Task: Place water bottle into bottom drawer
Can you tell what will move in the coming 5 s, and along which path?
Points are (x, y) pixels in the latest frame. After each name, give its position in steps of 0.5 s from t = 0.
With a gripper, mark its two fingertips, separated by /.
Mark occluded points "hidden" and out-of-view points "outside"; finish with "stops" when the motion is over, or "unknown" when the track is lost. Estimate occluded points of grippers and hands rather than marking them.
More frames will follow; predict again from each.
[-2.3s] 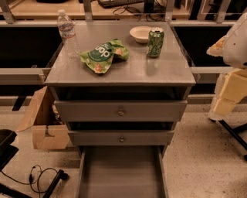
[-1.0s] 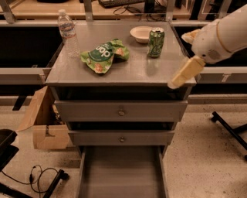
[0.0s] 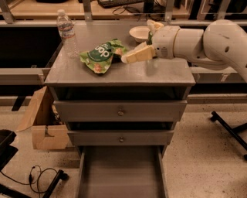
white gripper with yellow fingers: (123, 60)/(149, 22) (120, 57)/(144, 21) (108, 50)/(132, 17) (91, 46)/(114, 17) (73, 45)/(97, 20) (63, 46)/(88, 22) (56, 44)/(83, 22) (55, 40)/(80, 20) (59, 34)/(71, 23) (61, 32)/(67, 26) (61, 32)/(67, 26)

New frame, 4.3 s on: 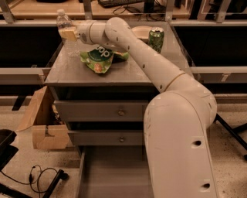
clear plastic water bottle: (68, 36) (68, 36) (69, 30) (73, 24) (80, 24) (94, 40) (110, 66) (125, 92) (134, 112) (137, 117) (138, 124)
white gripper with yellow fingers: (61, 32)/(68, 26) (61, 32)/(67, 26) (62, 27)/(68, 21) (64, 22)/(71, 16) (70, 22)/(76, 14) (84, 39)/(89, 31) (99, 66)/(103, 58) (114, 93)/(117, 85) (122, 114)/(125, 106) (126, 120)/(128, 112) (128, 127)/(130, 119)

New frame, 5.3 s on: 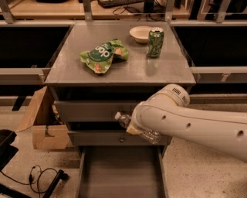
clear plastic water bottle: (139, 128) (144, 145) (146, 152) (146, 156) (144, 158) (141, 161) (134, 169) (131, 177) (127, 181) stops
white gripper with yellow fingers: (129, 131)/(131, 124) (135, 148)/(137, 141) (138, 156)/(140, 150) (140, 160)/(142, 154) (138, 161)/(140, 155) (136, 165)/(137, 159) (130, 173)/(131, 167) (127, 181)/(128, 175) (123, 186)/(124, 179) (123, 187)/(124, 179) (123, 187)/(124, 176)

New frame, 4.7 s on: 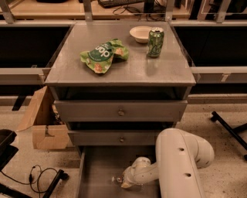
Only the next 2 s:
clear plastic water bottle: (127, 181) (127, 180) (127, 183) (127, 188) (127, 191)
white gripper with yellow fingers: (123, 187)/(124, 179) (123, 188)/(124, 174) (123, 192)/(126, 168) (126, 196)/(128, 163) (131, 196)/(134, 162)

